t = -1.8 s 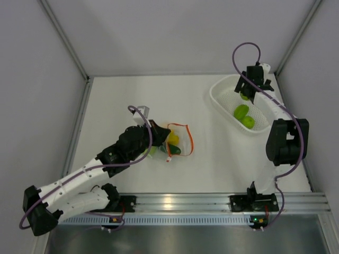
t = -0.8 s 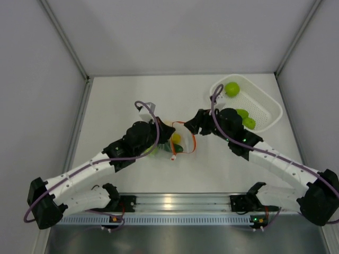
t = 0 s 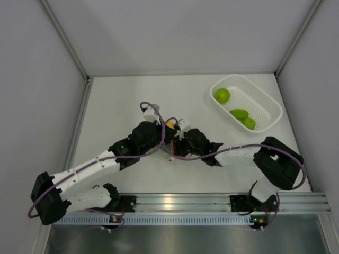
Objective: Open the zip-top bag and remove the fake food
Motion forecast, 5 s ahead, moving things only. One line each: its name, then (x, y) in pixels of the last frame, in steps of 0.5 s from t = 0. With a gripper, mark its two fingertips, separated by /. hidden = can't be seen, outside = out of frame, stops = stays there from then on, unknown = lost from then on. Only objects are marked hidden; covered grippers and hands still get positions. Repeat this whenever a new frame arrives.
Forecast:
green apple: (222, 95) (221, 98) (225, 102) (229, 104) stops
dark green cucumber: (169, 147) hidden hidden (176, 148) (205, 133) hidden hidden (257, 105) hidden (256, 104) (256, 104)
dark green lime: hidden hidden hidden hidden hidden (156, 128) (156, 130) hidden hidden hidden (164, 138)
light green round fruit: (151, 147) hidden hidden hidden hidden hidden hidden hidden (150, 149) (154, 151) (157, 152)
robot's left gripper: (176, 131)/(176, 131) (171, 138)/(171, 138) (171, 135)/(171, 135) (169, 134)/(169, 134) (167, 132)/(167, 132) (167, 134)/(167, 134) (168, 137)/(168, 137) (171, 139)/(171, 139) (175, 133)/(175, 133) (177, 127)/(177, 127) (177, 125)/(177, 125)
robot's right gripper: (170, 149)/(175, 145) (166, 155)/(172, 150) (168, 153)/(174, 148) (183, 158)/(188, 153) (209, 145)/(216, 142) (236, 105)/(245, 105) (242, 103)/(250, 103) (246, 103)/(265, 104) (227, 93)/(242, 95) (176, 130)/(182, 129) (173, 131)/(179, 132)

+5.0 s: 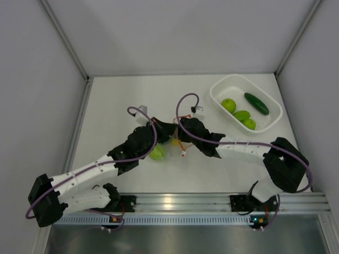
clear zip-top bag with orange zipper: (170, 139) (170, 138) (167, 136) (165, 134) (163, 135) (163, 135) (164, 136) (165, 136) (165, 137) (166, 137) (168, 138)
yellow starfruit: (173, 141) (170, 140) hidden hidden (161, 135) (165, 137) (166, 140) (164, 143) (165, 143) (168, 140) (174, 137)
orange-yellow lemon: hidden (162, 128) (155, 127) (150, 128) (147, 128) (148, 128) (150, 129) (152, 130) (157, 131) (160, 131) (163, 132)
robot's left gripper: (177, 125)/(177, 125) (176, 128)/(176, 128) (172, 134)/(172, 134) (167, 136)/(167, 136) (164, 137)/(164, 137) (162, 138)/(162, 138) (162, 139)/(162, 139) (160, 136)/(160, 136) (156, 131)/(156, 131) (157, 133)/(157, 133) (157, 134)/(157, 134)
robot's right gripper: (173, 131)/(180, 132) (171, 132)/(181, 135) (162, 131)/(174, 134) (156, 128)/(169, 133) (156, 127)/(166, 131) (162, 130)/(169, 132) (165, 131)/(172, 133) (161, 131)/(169, 131) (160, 132)/(168, 132) (165, 126)/(174, 126) (167, 122)/(176, 121)

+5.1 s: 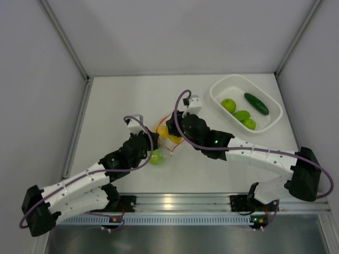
clear zip-top bag with orange zipper: (168, 138) (169, 138) (169, 137) (169, 134) (172, 136) (175, 136) (176, 135) (175, 135) (174, 135) (170, 134) (167, 131)
yellow starfruit: (175, 136) (198, 119) (233, 101) (240, 100) (242, 102) (240, 99) stops
orange-yellow lemon: (163, 132) (163, 132) (163, 132) (161, 130) (167, 133) (172, 133) (174, 131) (174, 131) (174, 132) hidden hidden
dark green lime: hidden hidden hidden (155, 143) (159, 143) (162, 142) (163, 141) (164, 141) (164, 142) (164, 140) (163, 136)
light green round fruit: (156, 157) (155, 157) (156, 157) (158, 156) (160, 158) (163, 157) (163, 155) (164, 155) (165, 155) (166, 153) (166, 147)
robot's left gripper: (157, 134)/(157, 134) (159, 135)/(159, 135) (161, 134)/(161, 134) (161, 129)/(161, 129) (162, 128)/(162, 128) (166, 125)/(166, 125) (167, 124)/(167, 124) (168, 124)/(168, 124) (167, 126)/(167, 126) (162, 130)/(162, 130) (158, 132)/(158, 132)
robot's right gripper: (167, 122)/(177, 121) (194, 104)/(203, 103) (237, 87)/(245, 90) (238, 94)/(246, 96) (236, 93)/(253, 98) (220, 93)/(230, 98) (181, 116)/(189, 115) (173, 127)/(180, 126) (168, 123)/(176, 124) (164, 128)/(173, 127) (156, 126)/(168, 123)

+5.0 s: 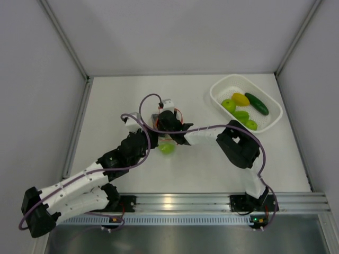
clear zip-top bag with orange zipper: (166, 131) (165, 130) (168, 132) (170, 135) (175, 136) (180, 143) (184, 148) (181, 143) (173, 135) (165, 130) (168, 135)
orange-yellow lemon: hidden hidden hidden hidden hidden hidden (178, 128) (183, 120) (188, 112) hidden (253, 111)
dark green lime: (163, 135) (163, 135) (162, 138) (162, 142) (170, 141) (183, 149) (189, 153) (186, 150) (173, 142) (155, 136) (156, 142)
light green round fruit: (166, 147) (168, 144) (166, 149) (162, 156) (168, 155) (176, 161) (181, 166) (181, 163) (171, 156) (154, 150) (153, 153)
robot's left gripper: (158, 132)/(158, 132) (155, 133)/(155, 133) (154, 131)/(154, 131) (158, 125)/(158, 125) (165, 126)/(165, 126) (161, 125)/(161, 125) (167, 127)/(167, 127) (164, 127)/(164, 127) (153, 122)/(153, 122) (149, 119)/(149, 119) (156, 123)/(156, 123)
robot's right gripper: (155, 126)/(168, 123) (153, 126)/(165, 124) (158, 131)/(171, 128) (160, 134)/(173, 130) (170, 135)/(184, 130) (177, 140)/(191, 134) (179, 136)/(193, 130) (171, 128)/(185, 122) (199, 103)/(216, 100) (241, 99)/(257, 105) (248, 105)/(265, 112)

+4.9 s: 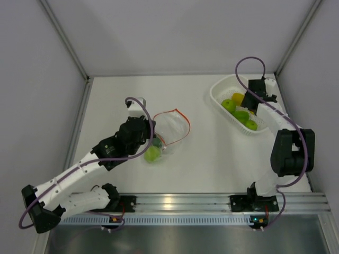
clear zip-top bag with orange zipper: (167, 134) (171, 136) (173, 132) (168, 132) (168, 133) (165, 134) (160, 135) (157, 137) stops
dark green lime: (156, 142) (159, 142) (165, 138) (162, 138) (163, 138) (163, 138) hidden hidden hidden hidden hidden
light green round fruit: (153, 153) (154, 153) (160, 151) (159, 151) (159, 151) (158, 151) (154, 153) (152, 154) (153, 156) stops
robot's left gripper: (154, 122)/(154, 122) (161, 122)/(161, 122) (159, 119)/(159, 119) (156, 122)/(156, 122) (155, 123)/(155, 123) (153, 123)/(153, 123) (149, 124)/(149, 124) (144, 126)/(144, 126) stops
robot's right gripper: (249, 106)/(263, 111) (236, 101)/(251, 108) (194, 108)/(202, 109) (172, 126)/(178, 125) (163, 117)/(168, 117) (156, 126)/(161, 126) (151, 133)/(158, 131) (145, 138)/(158, 133) (148, 141)/(159, 136) (149, 135)/(160, 130) (151, 128)/(162, 123)

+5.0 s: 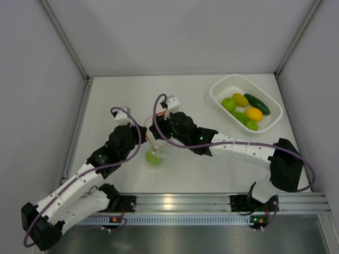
clear zip-top bag with orange zipper: (159, 139) (160, 138) (161, 137) (164, 138) (165, 138) (165, 138) (165, 137) (172, 138) (183, 143) stops
orange-yellow lemon: (254, 114) (254, 114) hidden hidden (254, 116) (260, 120) (263, 118) stops
dark green lime: hidden hidden (231, 107) (244, 111) (242, 110) (248, 111) (250, 110) stops
light green round fruit: (154, 157) (154, 157) (154, 157) (153, 156) (153, 156) (152, 155) (152, 155) (160, 151) (179, 149) stops
robot's left gripper: (145, 128)/(145, 128) (145, 128)/(145, 128) (147, 128)/(147, 128) (151, 128)/(151, 128) (152, 129)/(152, 129) (153, 127)/(153, 127) (152, 126)/(152, 126) (165, 119)/(165, 119) (180, 132)/(180, 132) (174, 132)/(174, 132) (170, 133)/(170, 133)
robot's right gripper: (150, 128)/(162, 122) (160, 118)/(172, 112) (222, 95)/(235, 97) (242, 107)/(254, 110) (235, 100)/(252, 105) (226, 92)/(241, 97) (184, 110)/(190, 109) (165, 133)/(171, 130) (184, 143)/(191, 140) (176, 145)/(187, 142) (173, 147)/(187, 143)

